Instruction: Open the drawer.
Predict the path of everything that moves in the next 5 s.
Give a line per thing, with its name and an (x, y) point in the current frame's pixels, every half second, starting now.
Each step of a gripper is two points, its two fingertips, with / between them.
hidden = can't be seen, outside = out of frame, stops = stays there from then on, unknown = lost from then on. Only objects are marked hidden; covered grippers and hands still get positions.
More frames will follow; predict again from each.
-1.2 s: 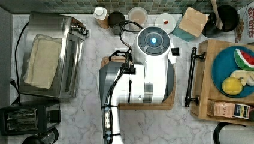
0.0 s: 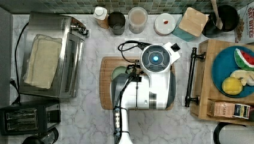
wooden drawer with black handle: (225, 82) (225, 82) (225, 82) (225, 82) (225, 82) (225, 82) (225, 82) (225, 82) (224, 82) (219, 81) (207, 79)
gripper: (163, 69)/(144, 66) (181, 70)/(162, 68) (191, 74)/(173, 70) (195, 71)/(177, 69) (198, 72)/(180, 70) (200, 69)/(182, 68) (199, 78)/(182, 75) (196, 78)/(180, 75) (192, 81)/(177, 76) (186, 79)/(171, 74) (172, 77)/(157, 71)

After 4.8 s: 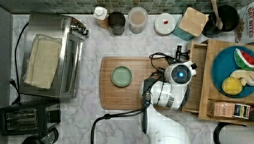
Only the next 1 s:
wooden drawer with black handle: (213, 80) (200, 78) (190, 76)
gripper: (177, 77)/(163, 71) (163, 75)/(149, 69) (155, 74)/(140, 68)

